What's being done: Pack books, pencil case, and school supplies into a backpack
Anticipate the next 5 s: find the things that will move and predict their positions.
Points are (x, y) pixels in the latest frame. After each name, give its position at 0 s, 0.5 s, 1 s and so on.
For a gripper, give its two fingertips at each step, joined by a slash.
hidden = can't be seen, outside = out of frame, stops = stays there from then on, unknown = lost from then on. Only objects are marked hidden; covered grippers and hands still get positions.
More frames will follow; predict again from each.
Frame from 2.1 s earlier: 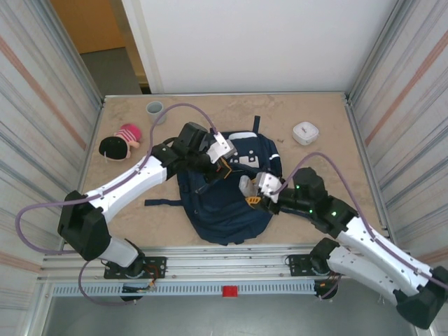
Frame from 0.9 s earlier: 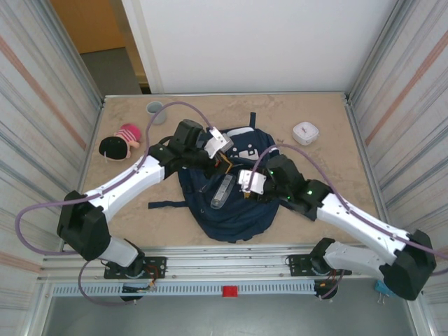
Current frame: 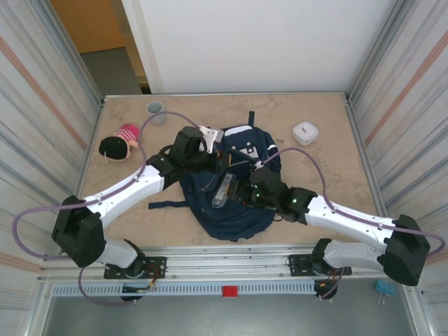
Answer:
navy blue backpack: (229, 182) (221, 174) (218, 172) (217, 171) (213, 168) (213, 168) (213, 168) (213, 168) (213, 168) (217, 169) (228, 172)
clear plastic pencil case: (224, 190) (225, 183) (219, 179) (218, 178) (211, 174) (211, 174) hidden hidden hidden (219, 180) (231, 182)
robot's left gripper: (230, 157)/(231, 157) (229, 154)/(230, 154) (228, 153)/(229, 153) (226, 151)/(227, 151) (224, 151)/(225, 151) (218, 151)/(224, 151) (196, 152)/(211, 153) (175, 173)/(190, 171) (174, 179)/(188, 176) (184, 175)/(195, 181) (204, 185)/(209, 200)
robot's right gripper: (229, 188)/(238, 192) (225, 188)/(232, 194) (217, 183)/(220, 186) (221, 179)/(225, 183) (210, 174)/(213, 177) (222, 170)/(229, 176) (244, 175)/(260, 171) (238, 192)/(243, 173) (225, 193)/(224, 181) (232, 169)/(232, 167) (235, 171)/(235, 169)

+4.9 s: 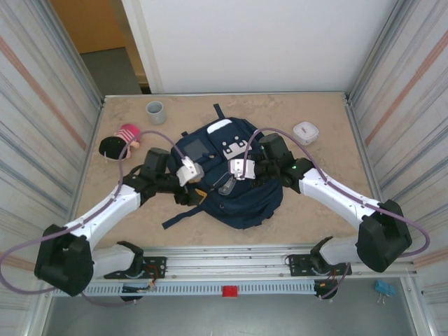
robot's left gripper: (201, 180)/(206, 195) (210, 185)/(213, 195) (216, 191)/(216, 191) (217, 198)/(217, 199) (216, 199)/(216, 200) (216, 200)/(216, 200) (218, 202)/(218, 202) (223, 200)/(228, 206) (212, 179)/(217, 196) (223, 182)/(224, 190) (226, 187)/(226, 187)
robot's right gripper: (235, 171)/(235, 169) (236, 168)/(236, 166) (236, 167)/(238, 159) (246, 187)/(256, 187) (245, 187)/(250, 197) (238, 184)/(241, 192) (231, 181)/(231, 181) (229, 176)/(229, 177) (236, 178)/(236, 178) (236, 175)/(237, 176) (246, 176)/(254, 178)

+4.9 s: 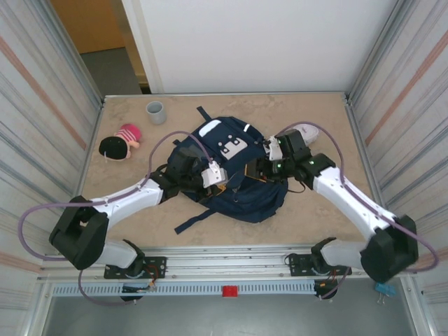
robot's left gripper: (225, 187)/(225, 187) (226, 185)/(226, 185) (227, 186)/(228, 186) (228, 185)/(228, 185) (228, 184)/(228, 184) (231, 186)/(231, 186) (232, 186)/(232, 186) (232, 184)/(232, 184) (229, 182)/(229, 183) (207, 176)/(217, 181) (179, 181)/(191, 178)
robot's right gripper: (246, 171)/(253, 174) (234, 191)/(244, 192) (236, 186)/(243, 186) (238, 184)/(249, 185) (236, 186)/(247, 187) (228, 189)/(239, 188) (238, 186)/(244, 186) (241, 183)/(245, 183) (258, 179)/(259, 179) (255, 184)/(256, 184) (233, 193)/(234, 193)

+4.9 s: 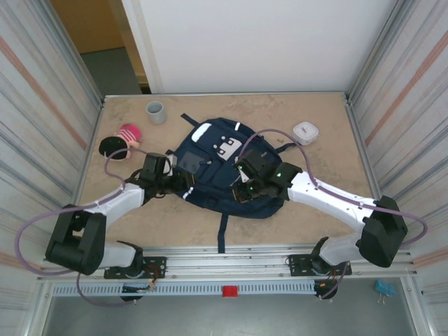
robot's left gripper: (180, 183)/(192, 180) (184, 161)/(198, 169) (208, 177)/(213, 194) (221, 177)/(222, 194) (226, 179)/(226, 193) (226, 182)/(226, 184) (224, 184)/(224, 185) (221, 183)/(221, 185) (204, 169)/(209, 185) (177, 176)/(193, 175) (188, 151)/(202, 146)
robot's right gripper: (237, 192)/(237, 192) (231, 191)/(231, 191) (231, 191)/(231, 191) (231, 190)/(231, 190) (231, 190)/(232, 190) (244, 187)/(245, 187) (242, 188)/(249, 187) (250, 186)/(250, 186) (248, 188)/(248, 188) (241, 195)/(242, 195) (230, 197)/(231, 197)

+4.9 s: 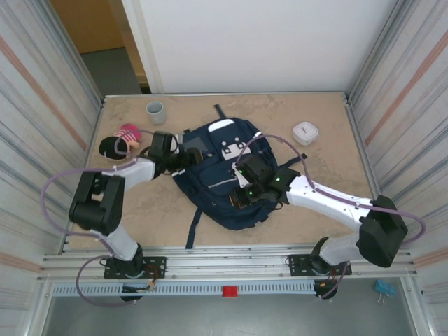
navy blue backpack: (227, 173) (229, 172) (230, 172) (229, 172) (220, 173) (214, 174) (214, 174) (215, 174) (215, 174) (215, 173) (219, 166)
robot's left gripper: (186, 162)/(201, 156) (186, 165)/(197, 154) (202, 190)/(206, 180) (211, 188)/(213, 185) (187, 182)/(187, 181) (184, 162)/(195, 163) (226, 177)/(228, 192) (233, 184)/(233, 185) (231, 186)/(231, 187) (224, 173)/(227, 190) (188, 167)/(206, 177)
robot's right gripper: (233, 198)/(234, 198) (227, 194)/(227, 194) (226, 194)/(226, 193) (224, 193)/(225, 193) (248, 189)/(249, 189) (246, 191)/(247, 191) (245, 190)/(246, 189) (253, 184)/(253, 184) (255, 177)/(256, 177) (262, 167)/(276, 168) (254, 164)/(270, 165)

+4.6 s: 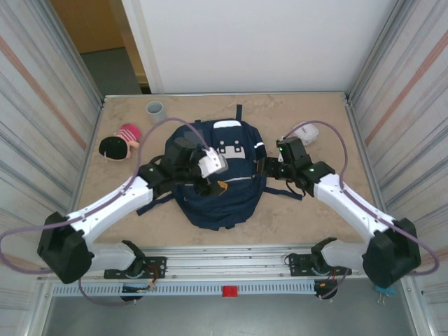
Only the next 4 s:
navy blue backpack: (216, 172) (220, 164) (225, 157) (228, 150) stops
robot's left gripper: (219, 165)/(226, 185) (186, 176)/(203, 184) (187, 184)/(203, 189) (190, 157)/(210, 163) (134, 136)/(164, 142) (140, 163)/(164, 167) (129, 154)/(153, 153) (131, 157)/(156, 157) (132, 157)/(156, 157)
robot's right gripper: (263, 164)/(279, 166) (249, 168)/(264, 169) (249, 179)/(263, 182) (261, 156)/(275, 159) (305, 137)/(331, 142) (302, 170)/(325, 173) (303, 157)/(326, 158) (299, 156)/(322, 158) (299, 156)/(322, 158)

